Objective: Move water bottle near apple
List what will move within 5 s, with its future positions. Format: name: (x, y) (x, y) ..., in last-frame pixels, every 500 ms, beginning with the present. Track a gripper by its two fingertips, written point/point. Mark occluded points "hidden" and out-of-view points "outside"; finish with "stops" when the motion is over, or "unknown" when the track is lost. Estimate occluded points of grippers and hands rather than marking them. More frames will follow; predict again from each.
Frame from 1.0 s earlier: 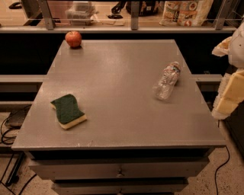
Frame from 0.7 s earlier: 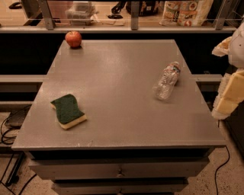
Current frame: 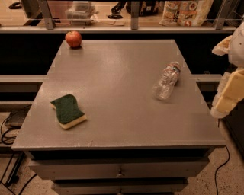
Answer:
clear plastic water bottle: (167, 81) (167, 81) (167, 81) (167, 81) (167, 81) (167, 81) (167, 81) (166, 81) (163, 79) (158, 67) (153, 55)
robot gripper with yellow fingers: (217, 115)/(213, 52) (206, 108)/(214, 51) (201, 105)/(216, 51) (179, 92)/(203, 51) (158, 78)/(190, 51) (156, 77)/(188, 53) (149, 77)/(181, 61) (146, 81)/(176, 73) (145, 88)/(171, 85) (146, 78)/(168, 74) (146, 68)/(165, 63)

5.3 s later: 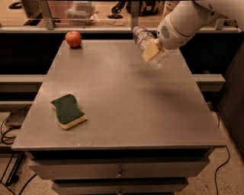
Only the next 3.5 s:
clear plastic water bottle: (150, 47) (134, 42) (118, 37) (106, 33) (104, 35) (100, 40) (96, 43) (95, 46)
robot gripper with yellow fingers: (147, 61)/(163, 56) (131, 56)/(147, 51) (116, 51)/(131, 46) (104, 47)/(119, 41) (103, 49)/(117, 43) (97, 51)/(112, 47) (92, 53)/(107, 51) (91, 55)/(105, 54)

